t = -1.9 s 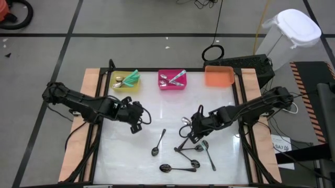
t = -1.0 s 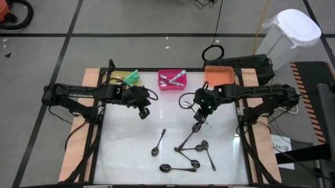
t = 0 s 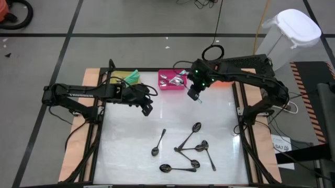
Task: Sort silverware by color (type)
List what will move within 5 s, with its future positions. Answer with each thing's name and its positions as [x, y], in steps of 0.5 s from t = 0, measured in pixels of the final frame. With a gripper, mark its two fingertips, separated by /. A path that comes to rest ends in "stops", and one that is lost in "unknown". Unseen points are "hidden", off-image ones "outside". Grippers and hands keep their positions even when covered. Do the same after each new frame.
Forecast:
silver spoon with patterned teal handle: [188, 90] [184, 83] [178, 74] [177, 73] [176, 72] [176, 72] [176, 72] [175, 71] [174, 69] [174, 69] [173, 66]
robot's left gripper: [153, 102]/[153, 102] [155, 95]/[155, 95] [158, 86]/[161, 88] [170, 87]/[172, 89] [170, 85]/[172, 89] [169, 87]/[174, 92] [175, 85]/[180, 90] [178, 81]/[181, 86] [180, 81]/[181, 86] [178, 81]/[180, 85] [177, 76]/[180, 80]
robot's right gripper: [189, 92]/[189, 91] [185, 85]/[185, 85] [179, 76]/[179, 76] [176, 74]/[176, 74] [176, 74]/[176, 74] [176, 74]/[176, 74] [176, 75]/[176, 74] [174, 71]/[174, 70] [174, 71]/[174, 71] [174, 71]/[174, 71] [173, 69]/[173, 68]

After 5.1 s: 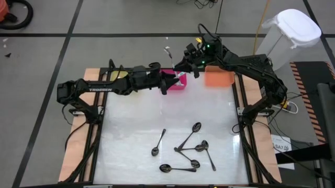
silver spoon with patterned teal handle: [173, 66] [173, 66] [173, 66] [172, 66] [171, 64] [169, 61] [166, 60] [165, 61] [166, 61] [170, 60] [174, 60]
robot's left gripper: [178, 76]/[180, 80] [179, 79]/[180, 81] [179, 78]/[180, 80] [179, 76]/[180, 79] [179, 77]/[180, 79] [177, 73]/[177, 73] [173, 69]/[174, 69] [172, 69]/[173, 69] [172, 68]/[173, 69] [171, 69]/[173, 69] [168, 75]/[172, 76]
robot's right gripper: [173, 69]/[173, 69] [173, 69]/[173, 69] [173, 69]/[173, 68] [173, 69]/[173, 69] [173, 69]/[173, 69] [175, 66]/[175, 62] [180, 74]/[181, 69] [175, 77]/[177, 70] [171, 76]/[172, 70] [171, 72]/[171, 71] [181, 70]/[181, 69]

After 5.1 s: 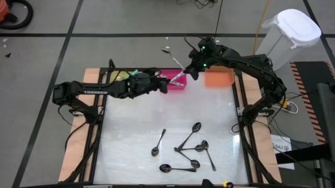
silver spoon with patterned teal handle: [175, 60] [175, 67] [177, 79] [173, 78] stops
robot's left gripper: [167, 78]/[171, 79] [164, 88]/[167, 90] [160, 88]/[162, 92] [158, 90]/[160, 94] [158, 88]/[160, 92] [157, 86]/[160, 89] [157, 91]/[160, 95] [150, 101]/[153, 106] [148, 104]/[152, 108] [150, 117]/[154, 121] [158, 135]/[163, 137]
robot's right gripper: [183, 72]/[183, 71] [184, 78]/[184, 78] [185, 87]/[186, 87] [182, 85]/[183, 85] [183, 85]/[184, 85] [184, 83]/[186, 82] [183, 74]/[186, 71] [187, 73]/[190, 70] [192, 81]/[194, 77] [199, 81]/[200, 76] [212, 85]/[213, 79]

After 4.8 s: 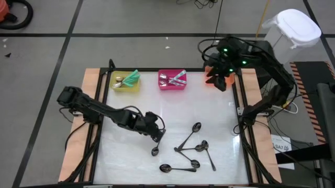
black spoon: [158, 144] [158, 144] [158, 144] [159, 143] [160, 140] [162, 137] [169, 131] [180, 117] [185, 107] [187, 103] [190, 100]
robot's left gripper: [156, 130]/[160, 133] [157, 139]/[162, 142] [157, 140]/[161, 143] [159, 141]/[163, 144] [160, 141]/[161, 142] [161, 142]/[161, 142] [172, 133]/[172, 133] [187, 120]/[187, 120] [191, 109]/[191, 109] [189, 98]/[189, 98] [188, 97]/[188, 97]
robot's right gripper: [206, 83]/[207, 78] [220, 92]/[220, 86] [222, 95]/[222, 90] [222, 95]/[222, 90] [222, 95]/[222, 90] [222, 95]/[222, 90] [221, 95]/[221, 90] [223, 98]/[223, 92] [215, 96]/[216, 93] [206, 93]/[209, 92] [199, 91]/[202, 90]

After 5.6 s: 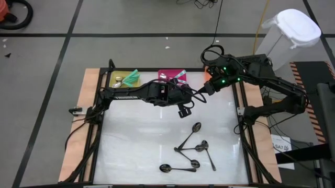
black spoon: [192, 96] [193, 92] [199, 84] [204, 76] [210, 70] [215, 69] [216, 69] [218, 72] [219, 75] [218, 77] [217, 78]
robot's left gripper: [188, 97]/[188, 97] [188, 95]/[189, 98] [182, 83]/[184, 86] [174, 80]/[175, 83] [169, 81]/[170, 84] [169, 71]/[170, 74] [168, 69]/[169, 72] [170, 72]/[171, 75] [171, 77]/[173, 80] [172, 80]/[174, 83] [172, 80]/[173, 83]
robot's right gripper: [199, 91]/[199, 91] [202, 89]/[202, 89] [209, 80]/[209, 80] [213, 76]/[213, 76] [220, 71]/[220, 71] [224, 69]/[224, 69] [224, 70]/[224, 70] [223, 72]/[223, 72] [222, 73]/[223, 74] [221, 74]/[224, 75] [222, 71]/[228, 75]

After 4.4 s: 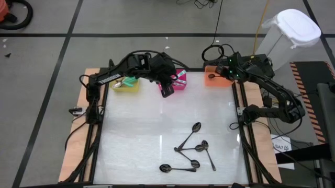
black spoon: [191, 135] [191, 135] [191, 135] [191, 135] [191, 135] [191, 135] [191, 135] [191, 135] [190, 135] [190, 136] [189, 128]
robot's left gripper: [172, 80]/[173, 83] [172, 80]/[174, 83] [172, 78]/[173, 81] [173, 82]/[174, 84] [177, 101]/[178, 104] [180, 120]/[184, 126] [186, 129]/[193, 135] [185, 129]/[192, 136] [190, 132]/[194, 137] [190, 136]/[192, 138] [192, 130]/[192, 130]
robot's right gripper: [221, 74]/[224, 75] [222, 71]/[228, 75] [219, 68]/[225, 72] [213, 77]/[218, 79] [209, 89]/[214, 90] [215, 95]/[219, 94] [220, 97]/[224, 94] [221, 97]/[225, 94] [220, 95]/[225, 93] [219, 93]/[224, 91] [219, 91]/[224, 88]

